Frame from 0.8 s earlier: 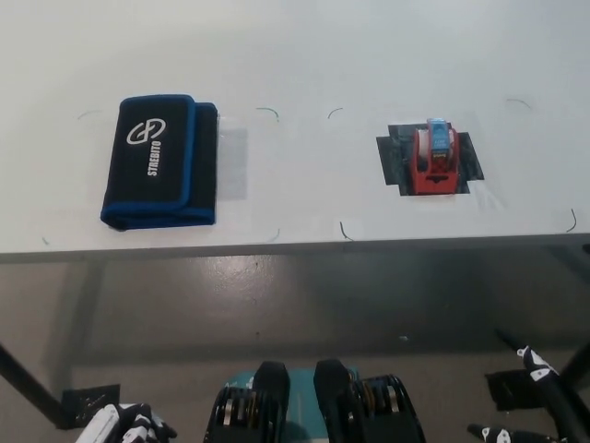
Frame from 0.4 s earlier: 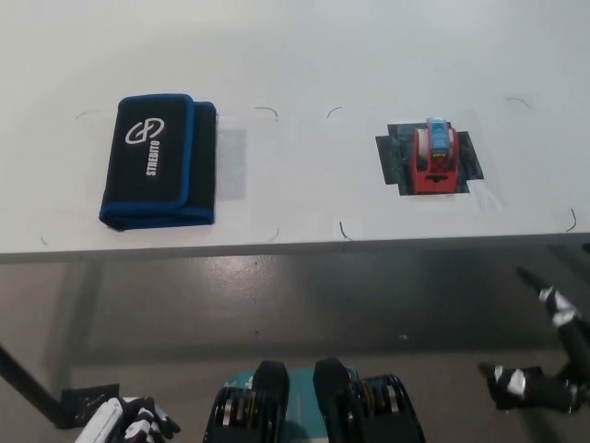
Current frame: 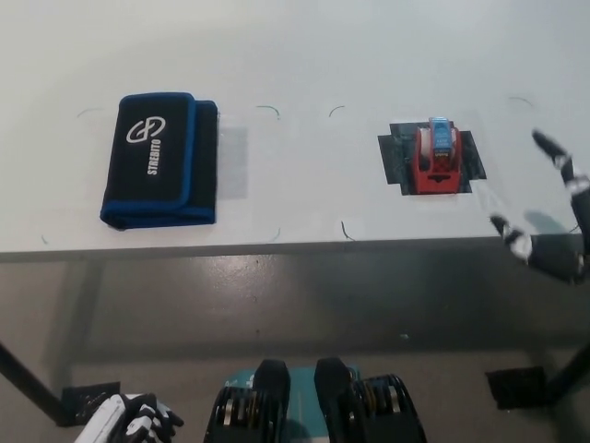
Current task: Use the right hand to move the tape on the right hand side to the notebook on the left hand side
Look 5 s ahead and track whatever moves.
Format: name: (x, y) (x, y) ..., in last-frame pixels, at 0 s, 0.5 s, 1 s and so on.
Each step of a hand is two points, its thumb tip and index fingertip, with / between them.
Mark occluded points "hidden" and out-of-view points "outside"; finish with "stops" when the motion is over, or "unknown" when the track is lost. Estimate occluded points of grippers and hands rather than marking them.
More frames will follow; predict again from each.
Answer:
red tape dispenser: (435, 159) (435, 159) (435, 159) (435, 159) (435, 159) (432, 161) (381, 170) (345, 175) (322, 178) (300, 182) (290, 184)
left robot hand: (161, 441)/(183, 424) (160, 441)/(185, 417) (160, 441)/(185, 419) (161, 441)/(186, 421) (162, 441)/(187, 421) (162, 441)/(187, 420) (161, 441)/(185, 419) (162, 440)/(186, 416) (162, 439)/(187, 413) (162, 436)/(188, 410) (162, 434)/(187, 408)
right robot hand: (490, 218)/(533, 133) (463, 192)/(492, 106) (444, 174)/(471, 94) (431, 165)/(457, 94) (430, 177)/(452, 117) (426, 185)/(446, 126) (360, 192)/(384, 130) (310, 191)/(335, 126) (282, 190)/(306, 125) (257, 191)/(283, 125) (251, 188)/(276, 123)

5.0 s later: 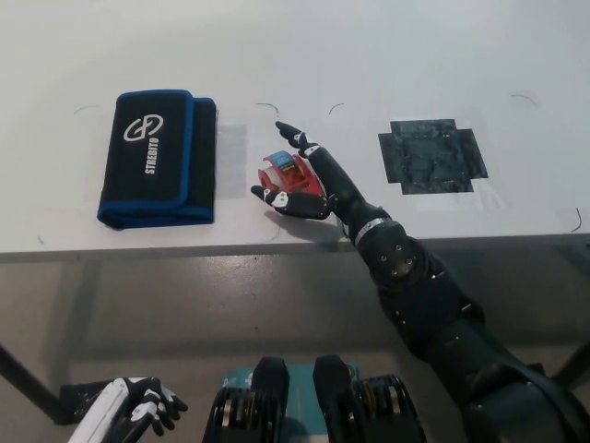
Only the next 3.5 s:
left robot hand: (162, 434)/(187, 408) (160, 435)/(185, 408) (159, 434)/(184, 408) (155, 434)/(183, 406) (151, 441)/(180, 420) (151, 441)/(179, 422) (153, 441)/(182, 422) (157, 441)/(182, 417)
right robot hand: (251, 188)/(276, 123) (316, 165)/(341, 93) (383, 192)/(411, 114) (438, 327)/(470, 235) (463, 423)/(493, 323) (464, 421)/(491, 321) (469, 419)/(493, 320) (474, 409)/(496, 317)

